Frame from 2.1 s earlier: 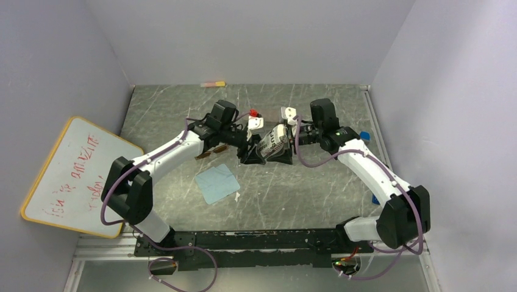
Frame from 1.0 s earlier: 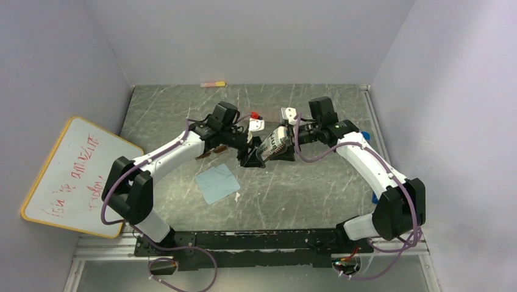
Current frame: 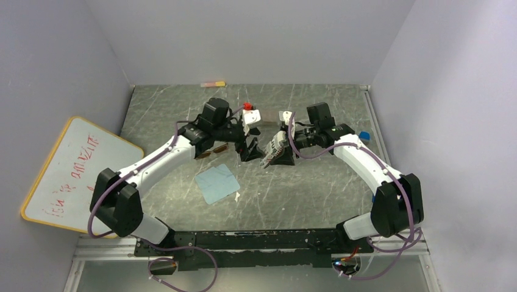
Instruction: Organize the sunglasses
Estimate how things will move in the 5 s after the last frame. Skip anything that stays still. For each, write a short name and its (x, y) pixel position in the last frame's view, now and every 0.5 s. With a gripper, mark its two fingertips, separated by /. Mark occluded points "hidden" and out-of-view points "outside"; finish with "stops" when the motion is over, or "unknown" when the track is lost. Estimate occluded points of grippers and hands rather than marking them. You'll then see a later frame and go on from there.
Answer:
patterned glasses case with tan lining: (275, 149) (273, 144) (275, 144) (275, 150) (275, 153) (273, 150) (271, 148) (266, 144) (267, 134) stops
robot's left gripper: (261, 135)/(265, 155) (265, 142)/(267, 162) (268, 150)/(269, 162) (269, 155)/(267, 168) (261, 144)/(258, 157) (260, 135)/(259, 155) (265, 144)/(267, 154) (263, 141)/(264, 144) (260, 125)/(261, 127) (265, 124)/(266, 126) (261, 125)/(260, 127)
robot's right gripper: (270, 162)/(269, 148) (269, 158)/(269, 145) (269, 159)/(269, 145) (274, 168)/(271, 152) (276, 171)/(272, 154) (273, 165)/(271, 150) (271, 164)/(269, 149) (270, 162)/(268, 148) (279, 155)/(284, 134) (309, 132)/(327, 113) (312, 130)/(332, 113)

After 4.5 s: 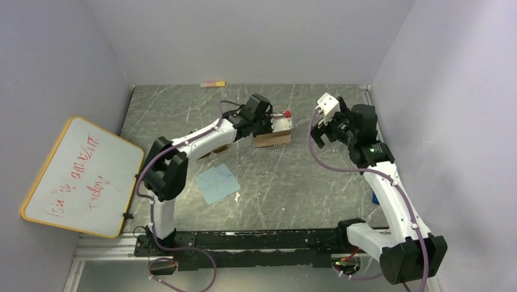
patterned glasses case with tan lining: (272, 136) (269, 133) (267, 130) (265, 128) stops
robot's left gripper: (265, 124)/(266, 126) (261, 125)/(260, 127) (260, 117)/(260, 119) (258, 115)/(258, 120) (258, 111)/(257, 120) (257, 100)/(260, 113) (262, 123)/(262, 128) (260, 139)/(260, 144) (260, 139)/(260, 142) stops

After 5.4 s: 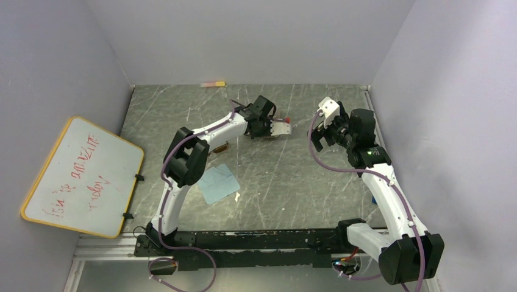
robot's left gripper: (260, 132)/(260, 134) (260, 136)/(260, 138) (261, 131)/(261, 133) (262, 134)/(262, 136) (261, 135)/(261, 136) (260, 138)/(260, 138) (260, 135)/(260, 136) (259, 137)/(259, 137) (259, 135)/(259, 136) (259, 133)/(259, 137) (260, 120)/(261, 132)

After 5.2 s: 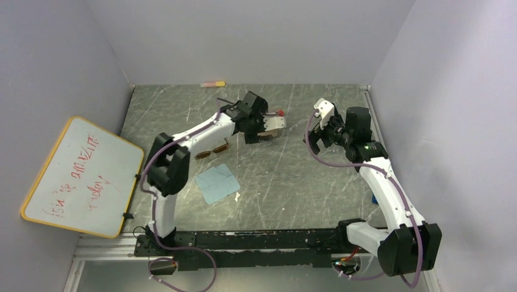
robot's left gripper: (254, 117)/(256, 138) (200, 119)/(213, 139) (182, 142)/(197, 159) (192, 157)/(201, 171) (192, 167)/(198, 177) (197, 174)/(199, 179) (195, 172)/(198, 177) (197, 175)/(199, 178) stops
robot's right gripper: (303, 139)/(319, 121) (253, 148)/(258, 126) (223, 157)/(230, 142) (219, 164)/(227, 151) (223, 167)/(231, 156) (226, 165)/(233, 154) (225, 164)/(232, 154) (225, 164)/(232, 154) (220, 159)/(227, 149) (220, 166)/(226, 157) (220, 169)/(223, 162)

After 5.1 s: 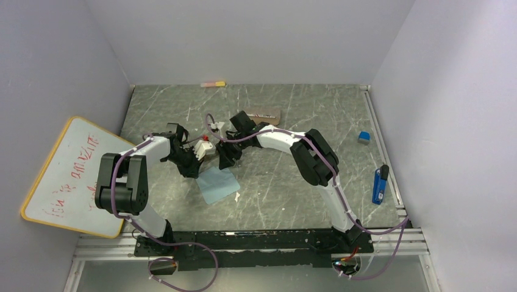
light blue cleaning cloth: (217, 184) (217, 184) (217, 184) (221, 180) (234, 171) (252, 169) (264, 172) (263, 167) (263, 164) (263, 161) (266, 165)
robot's left gripper: (197, 176)/(198, 177) (197, 176)/(198, 177) (197, 176)/(198, 177) (201, 172)/(201, 172) (217, 164)/(217, 164) (234, 164)/(234, 164) (244, 167)/(244, 167) (250, 154)/(250, 154) (249, 150)/(249, 151) (247, 149)/(247, 150) (246, 161)/(246, 162)
robot's right gripper: (220, 169)/(223, 162) (220, 170)/(223, 165) (222, 169)/(223, 167) (225, 166)/(225, 166) (240, 155)/(240, 155) (265, 156)/(265, 156) (271, 163)/(271, 163) (275, 154)/(276, 154) (273, 147)/(273, 147) (279, 146)/(280, 145) (280, 158)/(280, 158)

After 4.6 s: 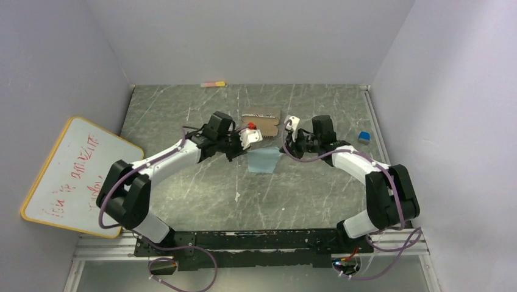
light blue cleaning cloth: (263, 160) (266, 167) (266, 173) (267, 171) (266, 168) (266, 167) (265, 167) (265, 169) stops
robot's left gripper: (247, 152)/(247, 152) (245, 163)/(245, 164) (246, 166)/(246, 166) (249, 161)/(249, 161) (250, 155)/(250, 155) (249, 152)/(249, 152) (249, 155)/(249, 155) (250, 159)/(250, 159) (250, 163)/(250, 163) (250, 167)/(250, 167) (250, 168)/(250, 169)
robot's right gripper: (279, 150)/(280, 150) (280, 161)/(280, 161) (282, 167)/(282, 167) (279, 162)/(279, 162) (278, 157)/(278, 157) (277, 153)/(277, 152) (277, 155)/(277, 155) (277, 160)/(277, 160) (278, 161)/(278, 161) stops

